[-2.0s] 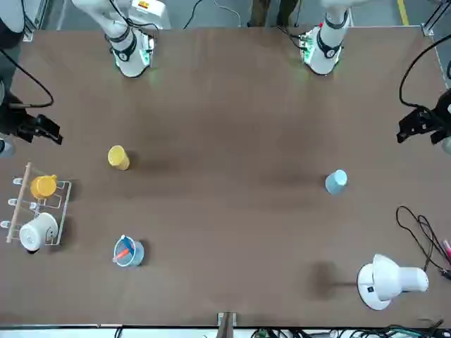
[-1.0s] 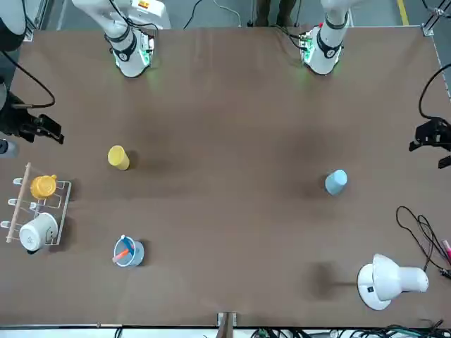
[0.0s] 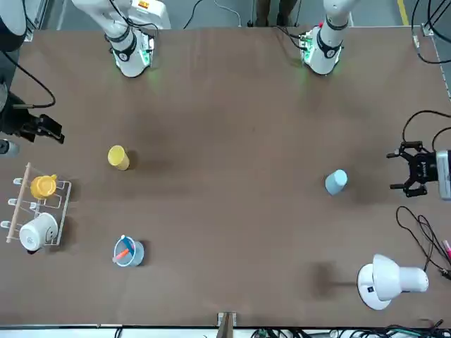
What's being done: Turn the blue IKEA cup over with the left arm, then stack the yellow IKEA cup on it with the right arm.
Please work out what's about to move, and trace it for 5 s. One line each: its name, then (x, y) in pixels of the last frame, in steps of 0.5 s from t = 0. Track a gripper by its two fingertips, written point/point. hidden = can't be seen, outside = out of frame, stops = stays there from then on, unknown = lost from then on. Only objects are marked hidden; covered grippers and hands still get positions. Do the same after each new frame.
blue plastic cup: (336, 182) (336, 182) (336, 182) (336, 182) (336, 182) (336, 182) (337, 182) (341, 185) (344, 184) (339, 177) (316, 174)
left gripper: (63, 144)/(65, 137) (63, 144)/(65, 137) (63, 144)/(65, 137) (63, 143)/(65, 136) (67, 140)/(69, 133) (81, 144)/(83, 137) (96, 155)/(97, 149) (101, 158)/(103, 151) (107, 160)/(109, 153) (113, 161)/(115, 153) (115, 163)/(117, 154)
right gripper: (387, 156)/(390, 187) (368, 159)/(369, 189) (356, 162)/(356, 189) (348, 165)/(349, 192) (341, 167)/(342, 195) (333, 169)/(335, 195) (333, 172)/(333, 194) (339, 174)/(337, 197) (343, 172)/(339, 197) (339, 166)/(334, 193) (317, 164)/(312, 190)

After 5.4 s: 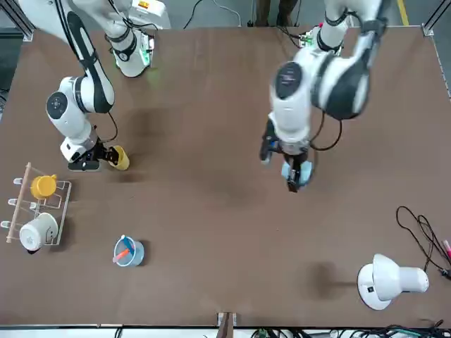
blue plastic cup: (297, 171) (259, 163) (247, 170) (242, 167) (234, 161) (231, 157) stops
yellow plastic cup: (118, 158) (117, 164) (116, 164) (112, 168) (119, 177) (119, 180) (120, 180) (120, 179) (128, 178) (142, 177) (157, 175)
left gripper: (116, 164)/(118, 156) (111, 167)/(114, 159) (111, 166)/(113, 158) (105, 170)/(109, 162) (112, 179)/(114, 171) (111, 182)/(113, 175) (111, 182)/(113, 176) (112, 182)/(113, 176) (119, 182)/(121, 175) (134, 181)/(135, 175) (149, 180)/(151, 173)
right gripper: (299, 163)/(294, 189) (261, 151)/(247, 173) (249, 158)/(235, 177) (245, 155)/(230, 175) (237, 149)/(225, 169) (235, 146)/(223, 165) (235, 149)/(223, 166) (236, 148)/(221, 167) (236, 146)/(221, 163) (247, 146)/(232, 165) (272, 154)/(258, 175)

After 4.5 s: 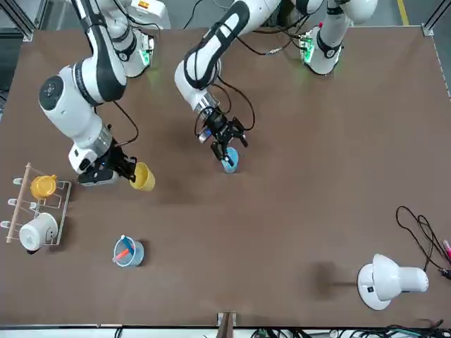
yellow plastic cup: (142, 177) (157, 175) (183, 177) (207, 171) (219, 161) (226, 154) (226, 153) (226, 156) (230, 156) stops
left gripper: (134, 181)/(135, 175) (149, 180)/(151, 173) (176, 181)/(177, 174) (201, 173)/(203, 167) (213, 162)/(216, 155) (221, 154)/(224, 148) (222, 153)/(225, 147) (221, 156)/(225, 149) (224, 154)/(228, 147) (225, 157)/(230, 151) (194, 166)/(198, 160)
right gripper: (247, 146)/(232, 165) (272, 154)/(258, 175) (326, 180)/(319, 193) (377, 178)/(364, 187) (369, 146)/(364, 154) (386, 139)/(387, 146) (385, 136)/(387, 144) (387, 141)/(391, 148) stops

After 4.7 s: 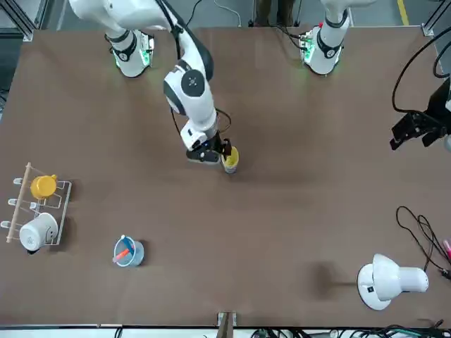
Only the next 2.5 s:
left gripper: (225, 159)/(230, 154) (173, 170)/(177, 164) (121, 181)/(124, 174) (72, 186)/(74, 179) (35, 170)/(38, 163) (27, 152)/(30, 145)

